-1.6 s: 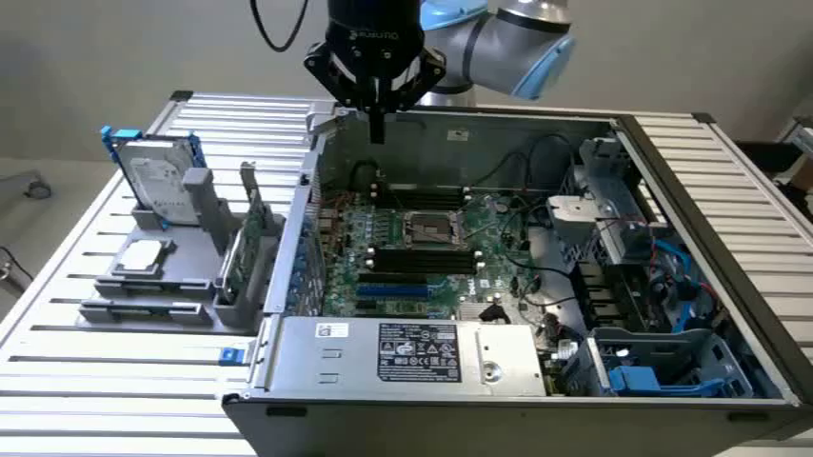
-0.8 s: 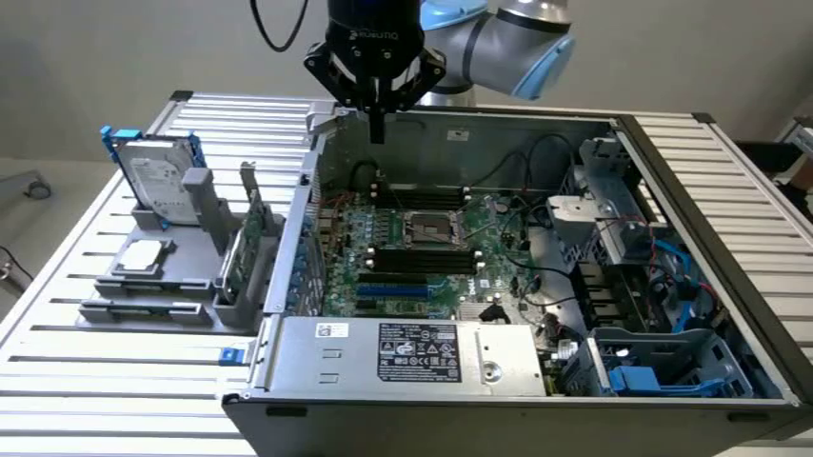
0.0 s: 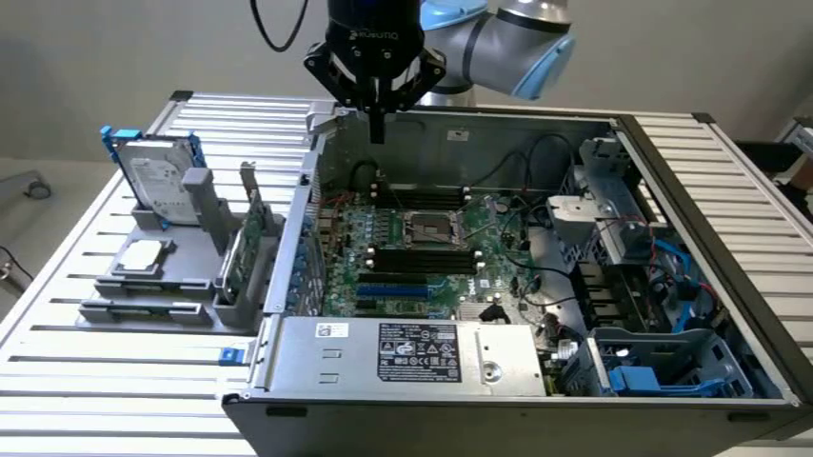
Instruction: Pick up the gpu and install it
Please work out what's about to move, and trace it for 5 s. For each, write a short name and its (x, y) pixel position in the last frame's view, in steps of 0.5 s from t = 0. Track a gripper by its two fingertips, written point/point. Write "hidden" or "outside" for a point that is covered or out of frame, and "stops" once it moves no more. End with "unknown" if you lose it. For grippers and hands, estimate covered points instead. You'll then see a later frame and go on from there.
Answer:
gripper: (377, 138)/(377, 138) (377, 138)/(377, 138) (365, 136)/(365, 136) (346, 132)/(346, 132) (326, 127)/(326, 127) (306, 125)/(305, 125) (285, 127)/(284, 127) (264, 131)/(264, 131) (249, 136)/(248, 136) (242, 147)/(242, 147) (237, 157)/(237, 157)

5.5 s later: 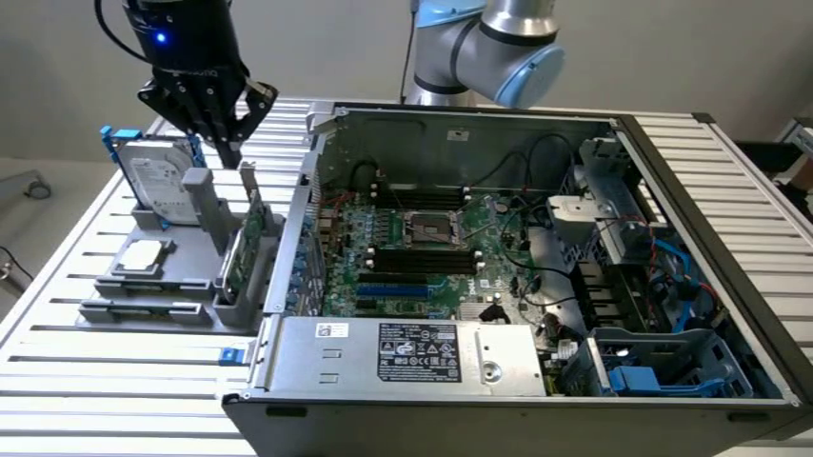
gripper: (233, 164)/(233, 164) (231, 170)/(231, 170) (228, 174)/(227, 174) (225, 179)/(225, 179) (223, 186)/(222, 186) (231, 194)/(211, 193) (234, 202)/(205, 201) (234, 211)/(205, 211) (235, 218)/(207, 217) (239, 223)/(211, 223) (242, 228)/(214, 229)

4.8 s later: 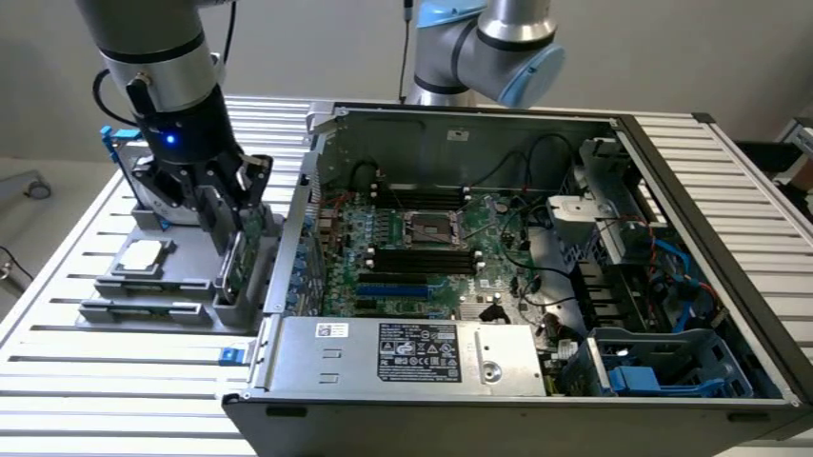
gripper: (241, 226)/(213, 226) (244, 231)/(216, 232) (247, 236)/(219, 237) (249, 240)/(222, 240) (250, 242)/(223, 242) (248, 242)/(222, 243) (245, 243)/(226, 244) stops

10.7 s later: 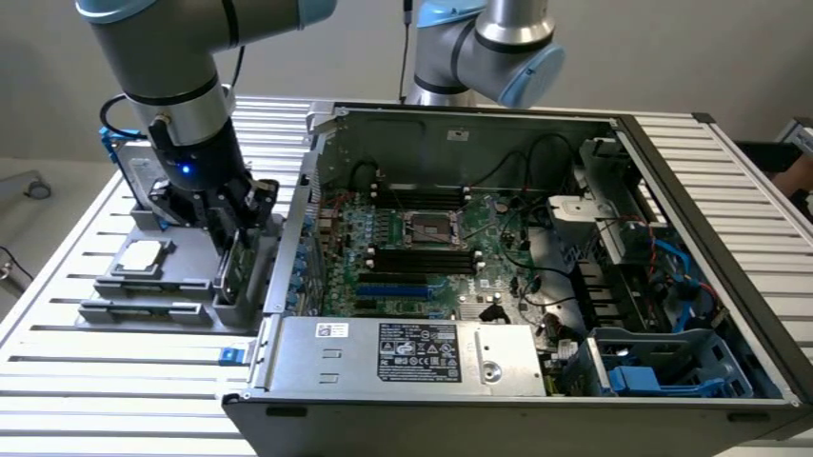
green graphics card: (239, 255) (239, 255) (239, 255) (235, 247) (231, 236) (227, 223) (224, 211) (225, 198) (233, 185) (247, 174) (264, 161)
gripper: (249, 243)/(223, 243) (243, 244)/(229, 244) (242, 242)/(229, 243) (239, 233)/(225, 233) (235, 221)/(220, 221) (232, 207)/(217, 207) (229, 193)/(214, 192) (229, 177)/(213, 177) (236, 163)/(220, 162) (252, 149)/(235, 149) (271, 135)/(254, 135)

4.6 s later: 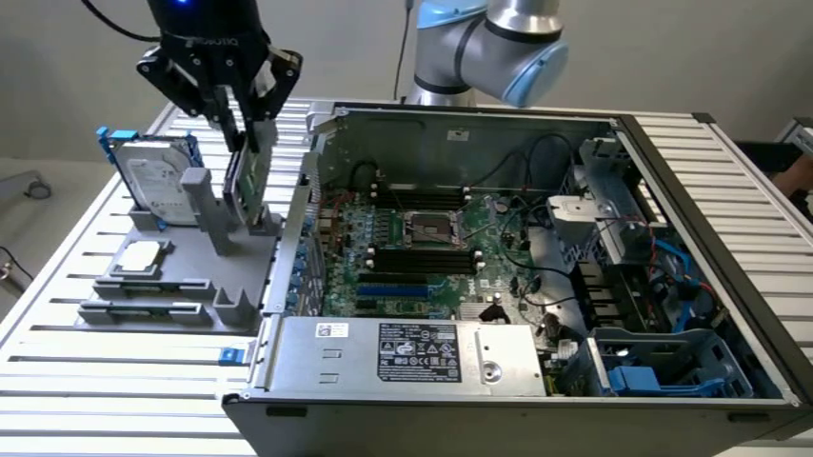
green graphics card: (250, 171) (268, 159) (285, 151) (306, 150) (330, 152) (355, 155) (379, 158) (403, 161) (425, 165) (431, 167) (433, 168)
gripper: (255, 147)/(238, 146) (275, 133)/(257, 132) (296, 121)/(278, 121) (319, 120)/(301, 120) (342, 122)/(324, 122) (366, 125)/(348, 125) (389, 130)/(371, 129) (411, 135)/(394, 135) (432, 141)/(415, 140) (439, 142)/(422, 142) (439, 142)/(422, 142)

